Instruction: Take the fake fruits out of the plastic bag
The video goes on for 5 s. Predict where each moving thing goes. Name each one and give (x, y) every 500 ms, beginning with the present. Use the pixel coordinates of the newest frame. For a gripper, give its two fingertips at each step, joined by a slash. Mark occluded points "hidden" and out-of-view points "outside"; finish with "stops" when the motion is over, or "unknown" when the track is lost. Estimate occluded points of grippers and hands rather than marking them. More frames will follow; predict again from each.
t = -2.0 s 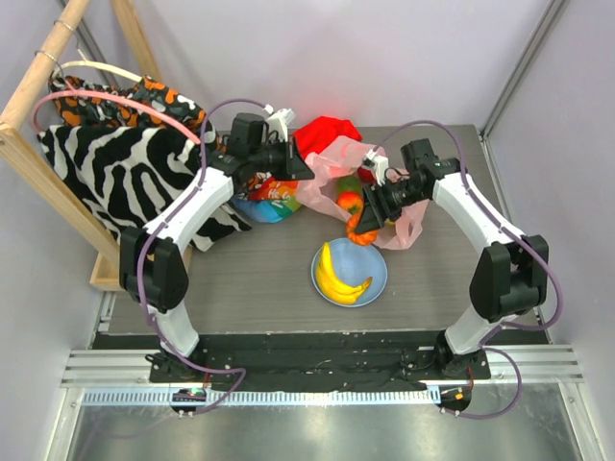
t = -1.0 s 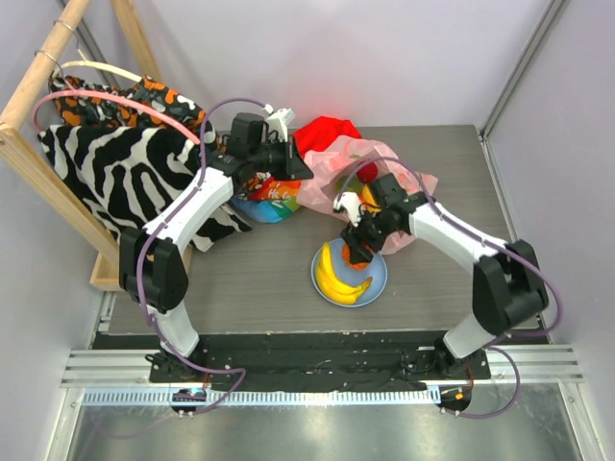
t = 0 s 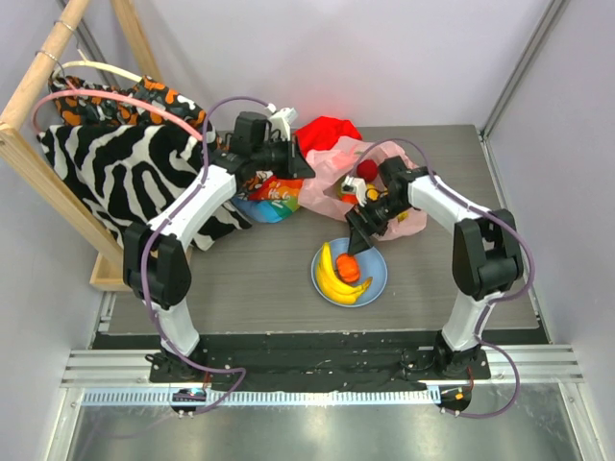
small orange pumpkin: (348, 267) (348, 267) (352, 263) (359, 267) (347, 257) (343, 255) (347, 256) (350, 254) stops
elongated yellow fruit: (399, 207) (392, 189) (391, 188) hidden hidden (390, 189) (393, 195) (398, 207) stops
robot's left gripper: (314, 173)/(314, 173) (314, 174)/(314, 174) (314, 174)/(314, 174) (314, 174)/(314, 174) (314, 174)/(314, 174) (315, 175)/(315, 175) (314, 176)/(314, 176) (315, 171)/(315, 171) (314, 174)/(314, 174) (311, 188)/(311, 188) (311, 188)/(311, 188)
robot's right gripper: (349, 254)/(359, 239) (338, 261)/(357, 242) (342, 259)/(364, 249) (354, 263)/(372, 259) (344, 255)/(359, 250) (342, 253)/(354, 246) (346, 261)/(367, 249) (353, 250)/(373, 231) (349, 202)/(366, 191) (341, 185)/(365, 173) (343, 193)/(366, 179)

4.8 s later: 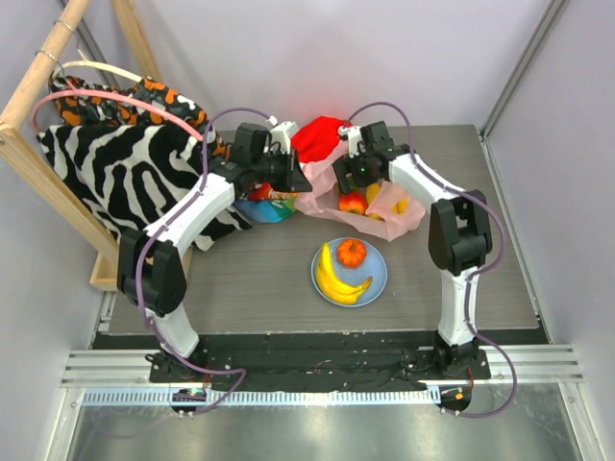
orange persimmon with green top: (352, 204) (344, 206) (338, 203) (337, 201) (338, 199) (356, 188) (366, 247) (376, 267) stops
robot's left gripper: (311, 188)/(311, 188) (311, 188)/(311, 188) (311, 189)/(311, 189) (310, 187)/(310, 187) (310, 187)/(310, 187) (312, 184)/(312, 185) (313, 180)/(313, 180) (312, 182)/(312, 182) (311, 182)/(312, 182) (312, 179)/(313, 179) (315, 172)/(315, 172)
robot's right gripper: (342, 191)/(365, 179) (345, 208)/(363, 192) (350, 223)/(365, 206) (338, 208)/(355, 192) (328, 202)/(339, 195) (354, 181)/(366, 171) (365, 257)/(368, 247) (373, 272)/(376, 262) (374, 269)/(379, 261) (371, 266)/(378, 252) (372, 221)/(381, 200)

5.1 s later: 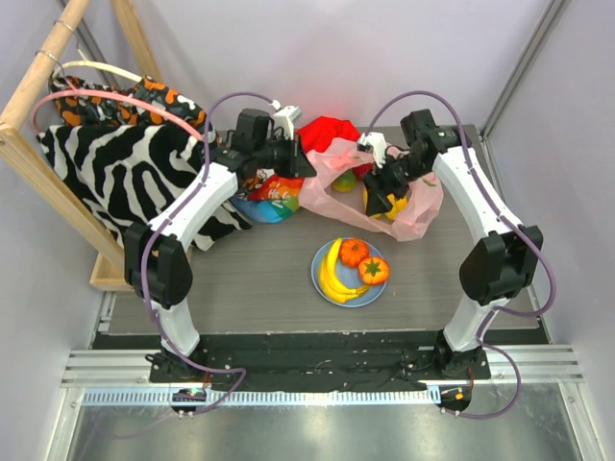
yellow mango: (373, 201) (374, 201) (373, 199) (373, 197) (373, 198) (372, 199) (372, 189) (355, 249) (350, 273) stops
elongated yellow fruit: (397, 205) hidden hidden (401, 203) hidden hidden (403, 203) hidden (388, 182) (388, 182) hidden
robot's left gripper: (315, 172)/(315, 172) (312, 182)/(312, 182) (312, 184)/(312, 184) (313, 180)/(313, 180) (315, 179)/(316, 179) (314, 182)/(314, 182) (314, 179)/(315, 179) (315, 176)/(315, 176) (313, 179)/(313, 179) stops
robot's right gripper: (367, 213)/(378, 197) (363, 202)/(382, 192) (370, 196)/(376, 193) (373, 185)/(379, 181) (361, 198)/(378, 193) (367, 196)/(377, 192) (368, 185)/(376, 181) (352, 244)/(357, 238) (340, 272)/(345, 267) (345, 264)/(352, 260) (342, 267)/(349, 264)

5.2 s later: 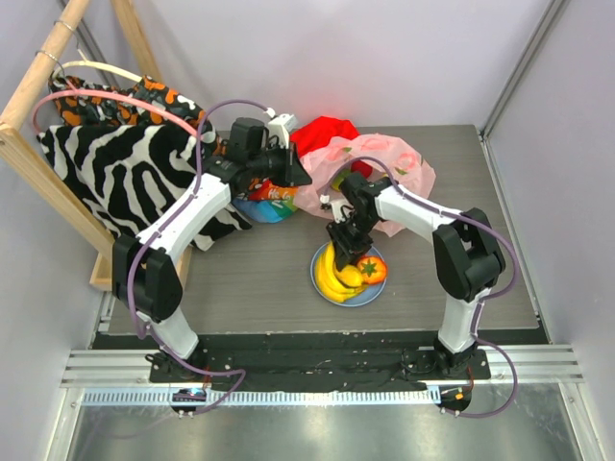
pink plastic bag: (365, 181) (364, 183) (366, 183) (366, 181) (358, 187) (359, 184) (360, 185) (361, 188) (367, 204) (367, 191) (361, 173)
round green fruit: (344, 180) (344, 180) (344, 179) (342, 179) (341, 179) (341, 178) (345, 183) (350, 188) (366, 200) hidden hidden
red apple: (361, 169) (361, 169) hidden (361, 168) (361, 170) hidden hidden hidden (374, 207) hidden hidden
robot's left gripper: (311, 180)/(311, 180) (311, 180)/(311, 180) (316, 173)/(316, 173) (319, 168)/(319, 168) (316, 188)/(316, 188) (318, 193)/(318, 193) (317, 193)/(317, 193) (318, 180)/(318, 180) (320, 181)/(320, 181) (298, 154)/(298, 154) (298, 149)/(298, 149)
robot's right gripper: (340, 268)/(348, 265) (338, 269)/(349, 264) (345, 251)/(361, 239) (359, 191)/(368, 188) (344, 180)/(365, 175) (332, 180)/(353, 173) (328, 180)/(345, 173) (346, 194)/(362, 185) (361, 203)/(377, 191) (392, 201)/(407, 186) (383, 178)/(395, 164)

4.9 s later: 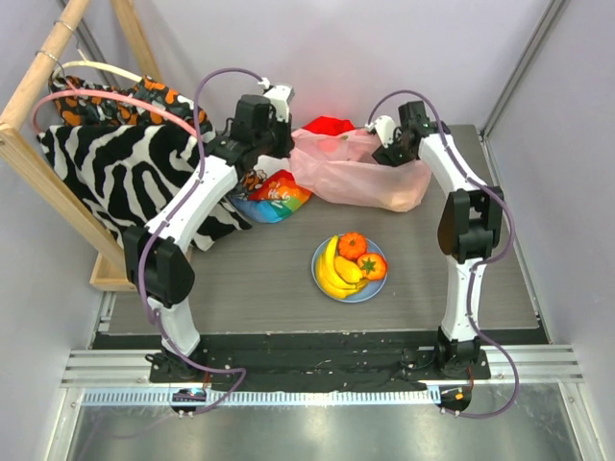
pink plastic bag: (359, 171) (368, 179) (366, 178) (366, 177) (366, 176) (365, 180) (362, 186) (362, 189) (365, 190) (368, 186) (370, 180)
round green fruit: hidden (362, 175) (342, 244) (343, 247) (344, 248) stops
red apple: hidden (392, 170) hidden hidden (389, 167) hidden hidden hidden (384, 172) (382, 168) (378, 162)
robot's left gripper: (293, 144)/(293, 144) (309, 153)/(309, 153) (311, 155)/(311, 155) (307, 158)/(307, 158) (308, 159)/(308, 159) (310, 160)/(310, 160) (311, 176)/(311, 176) (317, 191)/(317, 191) (323, 192)/(324, 192) (327, 192)/(327, 192) (332, 180)/(333, 180)
robot's right gripper: (392, 178)/(406, 163) (366, 186)/(373, 171) (350, 253)/(350, 234) (348, 258)/(348, 239) (352, 256)/(354, 235) (350, 230)/(354, 199) (373, 187)/(379, 181) (382, 209)/(392, 199) (378, 183)/(399, 171) (381, 171)/(387, 168) (384, 174)/(390, 170)

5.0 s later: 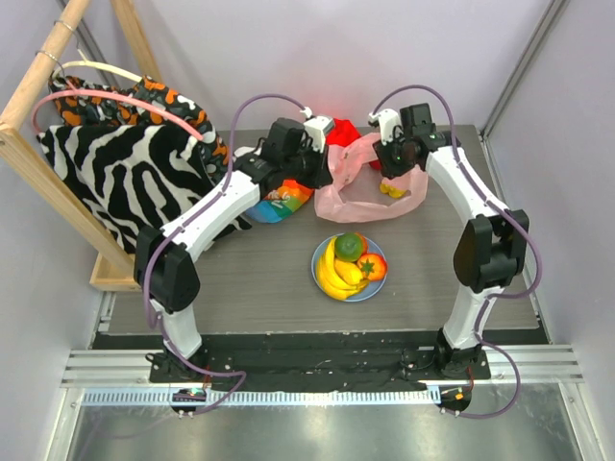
red apple: (379, 162) (372, 159) (366, 157) (367, 155) (371, 158) (367, 161) (362, 160) (361, 167) (372, 209) (376, 241) (367, 256)
elongated yellow fruit: (391, 188) (389, 177) (387, 166) (382, 162) (382, 166) (380, 169) (377, 165) (375, 162) (378, 160) stops
robot's left gripper: (332, 180)/(333, 180) (336, 181)/(336, 181) (345, 189)/(345, 189) (344, 195)/(344, 195) (343, 187)/(343, 187) (342, 196)/(343, 196) (343, 207)/(343, 207) (342, 208)/(342, 208) (339, 183)/(339, 183) (337, 180)/(337, 180) (333, 186)/(333, 186)
robot's right gripper: (384, 174)/(390, 170) (371, 184)/(394, 175) (360, 161)/(386, 153) (360, 155)/(365, 154) (381, 158)/(390, 154) (364, 175)/(386, 169) (348, 156)/(372, 150) (353, 160)/(369, 154) (376, 151)/(392, 139) (380, 270)/(384, 252) (369, 277)/(370, 257)

